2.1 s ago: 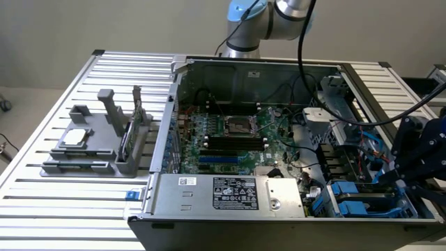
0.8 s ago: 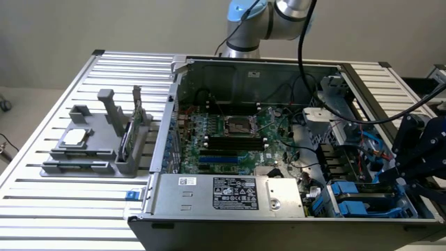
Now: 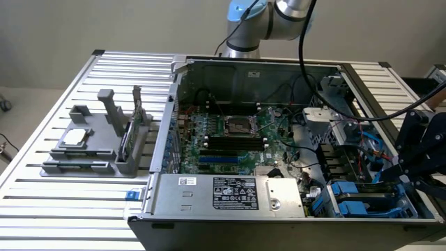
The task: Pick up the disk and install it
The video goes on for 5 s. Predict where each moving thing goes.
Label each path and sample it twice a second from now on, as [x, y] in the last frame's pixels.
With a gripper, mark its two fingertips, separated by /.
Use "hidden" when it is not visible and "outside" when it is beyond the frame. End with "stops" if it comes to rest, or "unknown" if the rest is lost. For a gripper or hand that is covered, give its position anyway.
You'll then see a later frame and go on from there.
gripper: [385, 179]/[385, 178] [388, 185]/[383, 172] [391, 190]/[384, 172] [392, 194]/[385, 176] [391, 196]/[384, 178] [388, 198]/[380, 180] [385, 196]/[378, 179] [383, 193]/[376, 176] [381, 193]/[374, 176] [379, 192]/[372, 175] [377, 189]/[371, 173]

